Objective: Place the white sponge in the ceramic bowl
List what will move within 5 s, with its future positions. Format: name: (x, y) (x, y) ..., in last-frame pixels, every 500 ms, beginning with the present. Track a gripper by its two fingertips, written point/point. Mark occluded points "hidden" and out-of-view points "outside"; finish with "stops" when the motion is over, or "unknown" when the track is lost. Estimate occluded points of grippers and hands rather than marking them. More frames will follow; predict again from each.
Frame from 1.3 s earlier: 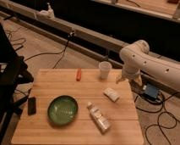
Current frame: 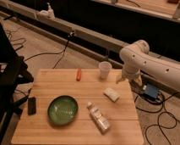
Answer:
white sponge: (112, 95) (112, 95) (112, 95) (112, 95) (112, 95) (112, 95) (112, 95) (112, 95) (114, 95) (112, 95) (106, 91)
robot's right gripper: (120, 84)/(140, 85) (120, 84)/(140, 85) (117, 87)/(136, 86) (108, 92)/(125, 89) (106, 92)/(123, 90) (101, 93)/(117, 91) (105, 92)/(120, 89) (104, 96)/(119, 94) (107, 98)/(116, 97) (112, 98)/(113, 98) (108, 93)/(109, 93)

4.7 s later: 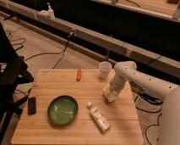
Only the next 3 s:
white sponge: (110, 95) (103, 89) (89, 90) (83, 92) (77, 94) (65, 103) (58, 107)
robot's right gripper: (111, 97)/(112, 96) (105, 91)/(106, 91) (90, 92)/(91, 92) (81, 94)/(82, 93) (80, 97)/(81, 97) (63, 109)/(72, 104) (52, 113)/(65, 106)

